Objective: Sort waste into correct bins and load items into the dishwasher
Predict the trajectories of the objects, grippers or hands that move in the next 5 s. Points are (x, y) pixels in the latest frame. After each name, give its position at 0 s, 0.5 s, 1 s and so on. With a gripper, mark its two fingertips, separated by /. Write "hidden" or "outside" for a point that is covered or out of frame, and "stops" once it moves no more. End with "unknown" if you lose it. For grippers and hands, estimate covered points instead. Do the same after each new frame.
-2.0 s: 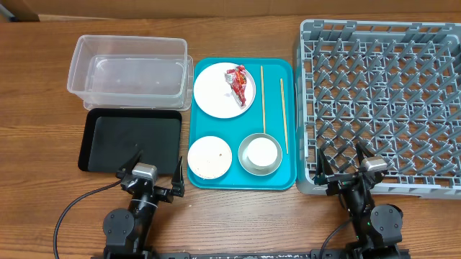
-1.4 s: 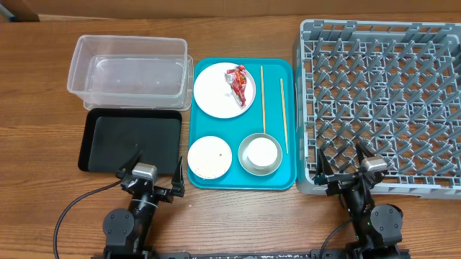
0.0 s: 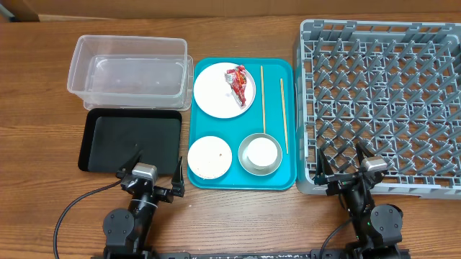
robot's left gripper: (144, 150)/(181, 158) (144, 150)/(181, 158) (144, 150)/(181, 158) (144, 150)/(181, 158) (144, 150)/(181, 158) (144, 143)/(183, 155) (149, 142)/(189, 163) (163, 124)/(198, 137) (191, 149)/(219, 156) (234, 146)/(259, 154) (246, 158)/(246, 158)
robot's right gripper: (320, 150)/(357, 144) (320, 150)/(357, 144) (320, 150)/(357, 144) (320, 150)/(357, 144) (317, 151)/(353, 143) (298, 165)/(328, 146) (313, 166)/(346, 150) (311, 142)/(346, 130) (312, 133)/(346, 130) (308, 127)/(340, 131) (307, 130)/(340, 135)

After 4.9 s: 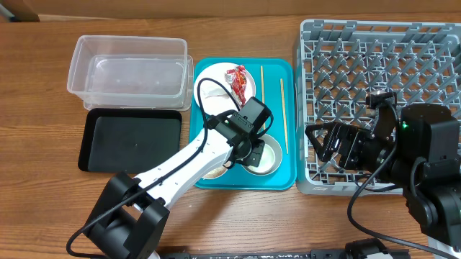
white cup: (261, 154) (249, 127) (245, 120) (245, 121) (267, 124) (320, 128) (333, 140) (322, 144) stops
robot's left gripper: (248, 156)/(248, 156) (240, 131)/(240, 131) (237, 121)/(237, 120) (241, 124)/(241, 124) (242, 125)/(241, 123) (234, 134)/(242, 130) (213, 146)/(226, 144) (200, 152)/(220, 156) (214, 158)/(228, 162) (214, 167)/(223, 169) (225, 162)/(237, 166)
robot's right gripper: (307, 130)/(340, 135) (310, 132)/(337, 136) (264, 145)/(282, 127) (250, 137)/(263, 117) (252, 137)/(262, 123) (312, 133)/(334, 133) (328, 139)/(352, 147) (316, 131)/(350, 145) (323, 114)/(361, 128) (322, 118)/(361, 132) (322, 118)/(361, 131)

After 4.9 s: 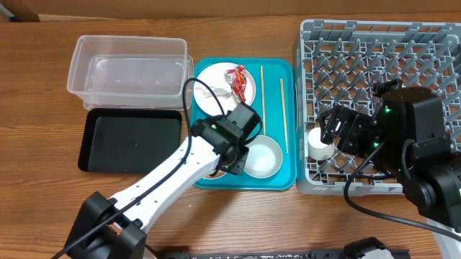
pinkish-white bowl: (210, 157) (211, 158) (197, 149) (182, 141) (168, 132) (165, 129) (163, 127) (189, 143) (212, 155) (218, 156) (218, 155)
white rice: (210, 161) hidden hidden hidden (156, 155) (155, 154) (153, 152) (153, 149) (152, 146) stops
robot's left gripper: (222, 160)/(234, 163) (229, 170)/(231, 171) (224, 169)/(224, 169) (190, 134)/(190, 134) (164, 124)/(164, 124) (158, 121)/(158, 121) (157, 120)/(157, 120) (193, 137)/(194, 137) (226, 156)/(231, 157) (209, 103)/(237, 107) (211, 90)/(236, 96)

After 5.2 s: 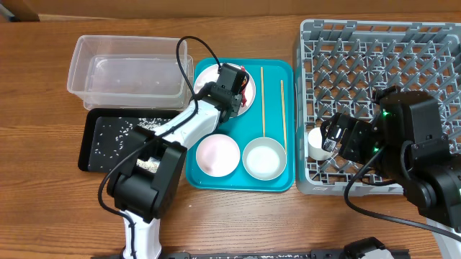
crumpled white napkin: hidden hidden hidden hidden (116, 70) (117, 76) (119, 83) (119, 83) hidden hidden hidden
red wrapper: (237, 85) (237, 85) (237, 85) (237, 85) (237, 85) (237, 90) (225, 90) (185, 82) (152, 82) stops
robot's left gripper: (214, 94)/(230, 98) (210, 67)/(234, 73) (217, 88)/(220, 89) (186, 46)/(186, 46) (168, 66)/(194, 63) (235, 87)/(255, 91) (236, 95)/(236, 95) (160, 61)/(160, 61) (142, 81)/(168, 76) (127, 108)/(176, 111) (125, 110)/(174, 113)
robot's right gripper: (323, 127)/(364, 141) (323, 128)/(364, 141) (323, 129)/(364, 142) (323, 129)/(364, 142) (324, 130)/(364, 143) (324, 130)/(364, 143) (323, 129)/(363, 143) (322, 129)/(363, 143) (328, 126)/(368, 137) (337, 135)/(380, 142) (337, 137)/(380, 143)

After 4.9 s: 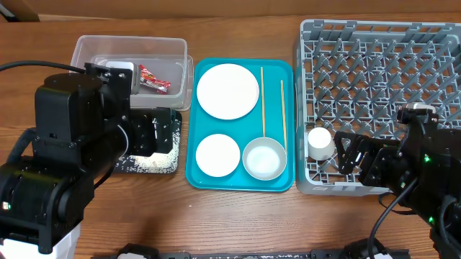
robot's left gripper: (125, 110)/(174, 114) (129, 106)/(177, 110) (136, 102)/(182, 105) (122, 84)/(172, 89) (120, 123)/(166, 129) (125, 146)/(167, 149) (134, 151)/(173, 154) stops
robot's right gripper: (337, 136)/(380, 142) (337, 142)/(380, 149) (337, 142)/(380, 149) (337, 142)/(380, 149) (337, 142)/(380, 149) (337, 142)/(380, 149) (337, 142)/(380, 149) (337, 142)/(380, 149) (305, 143)/(341, 143) (260, 158)/(285, 156) (271, 151)/(290, 149)

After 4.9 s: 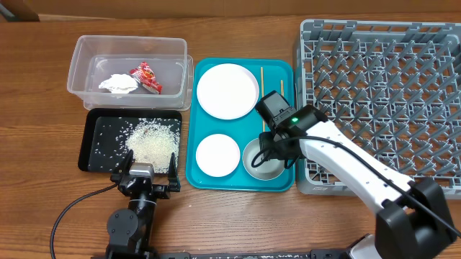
pale grey bowl: (264, 158) (261, 160) (311, 127) (360, 94) (402, 92) (426, 106) (408, 104) (394, 103) (395, 101) (391, 104) (387, 104)
robot's right gripper: (269, 152)/(291, 150) (277, 155)/(281, 155) (291, 147)/(292, 147) (375, 103)/(375, 103) (434, 112)/(434, 112) (435, 123)/(435, 123) (410, 111)/(410, 112) (401, 111)/(402, 111) (406, 105)/(406, 105) (398, 110)/(398, 110) (409, 110)/(410, 110)

